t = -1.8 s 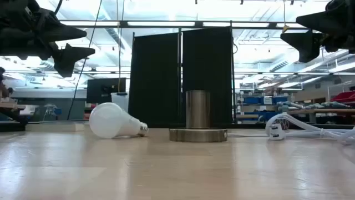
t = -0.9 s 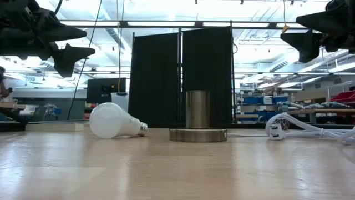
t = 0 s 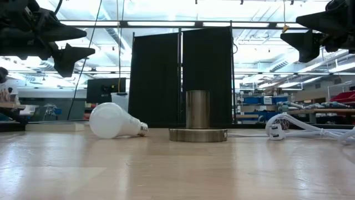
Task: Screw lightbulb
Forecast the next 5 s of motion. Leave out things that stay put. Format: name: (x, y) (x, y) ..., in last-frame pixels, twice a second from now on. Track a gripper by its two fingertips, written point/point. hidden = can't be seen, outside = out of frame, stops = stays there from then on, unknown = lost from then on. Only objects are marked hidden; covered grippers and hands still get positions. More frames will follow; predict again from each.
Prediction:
robot's left gripper: (95, 56)/(87, 41) (95, 56)/(87, 41) (95, 56)/(87, 41) (95, 56)/(87, 41) (95, 52)/(87, 35) (92, 29)/(82, 5) (88, 16)/outside (89, 21)/(79, 0) outside outside outside
robot's right gripper: (296, 22)/(281, 36) (296, 22)/(281, 36) (296, 22)/(281, 36) (296, 22)/(281, 36) (296, 22)/(281, 36) (296, 22)/(281, 36) (296, 22)/(281, 36) (296, 17)/(281, 33) outside/(288, 6) outside outside

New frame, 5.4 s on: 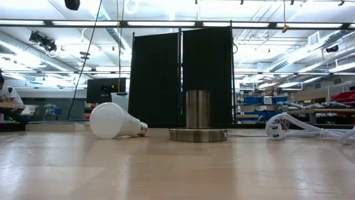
robot's left gripper: outside outside outside outside outside outside (108, 10)/outside (112, 33)/(112, 18) (93, 51)/(97, 35) (81, 51)/(86, 37) (79, 78)/(84, 59)
robot's right gripper: outside outside outside outside outside outside outside outside/(200, 9) (206, 26)/(211, 37) (203, 26)/(209, 38) (200, 27)/(205, 39)

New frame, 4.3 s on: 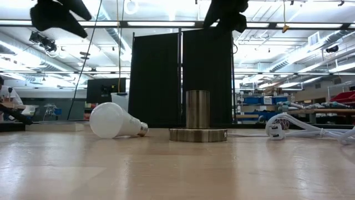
white light bulb: (115, 121) (115, 121) (115, 121) (115, 121) (115, 121) (117, 121) (119, 121) (121, 121) (120, 121) (121, 121) (129, 95)
robot's left gripper: (87, 43)/(91, 28) (81, 72)/(86, 55) (83, 85)/(90, 66) (88, 99)/(97, 79) (92, 106)/(95, 93) (92, 131)/(97, 126) (106, 130)/(119, 122) (116, 137)/(132, 133) (125, 130)/(141, 127) (125, 137)/(137, 138) (127, 137)/(138, 137)
robot's right gripper: (204, 27)/(210, 39) (199, 29)/(205, 40) (200, 10)/(205, 25) outside/(211, 6) outside/(211, 8) outside/(211, 8) outside/(210, 8) stops

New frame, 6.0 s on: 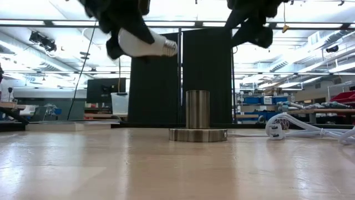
white light bulb: (145, 43) (143, 27) (151, 24) (148, 32) (135, 39) (123, 47) (122, 50) (122, 52) (121, 52) (117, 51) (120, 44)
brushed metal lamp base: (198, 119) (198, 119) (198, 119) (198, 119) (174, 119) (150, 118) (146, 118) (145, 118) (145, 118) (143, 118) (139, 118)
white power cord with plug: (304, 131) (304, 131) (304, 131) (304, 131) (297, 131) (291, 132) (288, 132) stops
robot's left gripper: (151, 65)/(155, 48) (148, 53)/(150, 32) (157, 50)/(158, 30) (154, 58)/(152, 38) (137, 67)/(133, 50) (126, 72)/(122, 59) (126, 74)/(122, 63) (125, 75)/(122, 65) (124, 75)/(123, 65) (119, 75)/(116, 63) (123, 69)/(118, 55)
robot's right gripper: (224, 32)/(228, 47) (235, 68)/(237, 82) (236, 76)/(237, 85) (214, 102)/(216, 109) (165, 116)/(169, 121) (159, 106)/(163, 111) (154, 100)/(156, 106) (150, 100)/(154, 105) (160, 120)/(163, 125) (161, 102)/(163, 107) (156, 99)/(159, 102)

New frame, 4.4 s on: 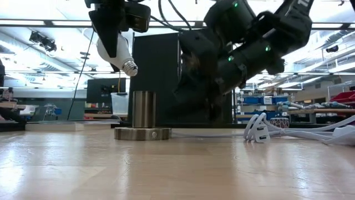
white light bulb: (116, 53) (120, 43) (119, 44) (118, 45) (118, 46) (119, 47) (126, 45) (133, 52) (140, 54) (145, 54) (146, 60)
robot's left gripper: (119, 76)/(115, 64) (123, 69)/(119, 55) (122, 69)/(116, 56) (122, 70)/(116, 58) (123, 70)/(117, 58) (124, 70)/(118, 59) (130, 62)/(128, 49) (136, 76)/(133, 66) (143, 75)/(141, 66) (152, 73)/(152, 63) (151, 77)/(149, 69)
robot's right gripper: (161, 108)/(164, 113) (152, 90)/(155, 95) (159, 95)/(159, 100) (131, 79)/(132, 82) (129, 85)/(130, 86) (144, 103)/(144, 103) (151, 79)/(151, 79) (167, 70)/(167, 70) (160, 64)/(160, 64) (161, 66)/(161, 66) (167, 83)/(167, 83)

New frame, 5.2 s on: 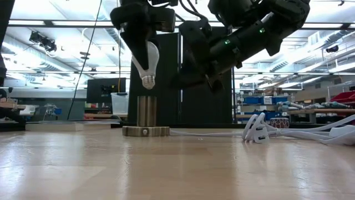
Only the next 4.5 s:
white light bulb: (145, 63) (147, 64) (146, 71) (148, 74) (146, 78) stops
robot's left gripper: (153, 80)/(148, 75) (159, 79)/(147, 77) (161, 85)/(142, 86) (164, 89)/(144, 92) (161, 96)/(141, 99) (161, 96)/(142, 99) (163, 96)/(144, 98) (164, 95)/(146, 98) (163, 96)/(146, 98) (165, 98)/(146, 100)
robot's right gripper: (170, 88)/(170, 88) (183, 85)/(183, 85) (234, 92)/(234, 92) (238, 86)/(238, 87) (229, 97)/(229, 98) (182, 89)/(186, 99) (146, 106)/(155, 111) (146, 113)/(152, 116) (147, 115)/(153, 118) (148, 117)/(154, 119)

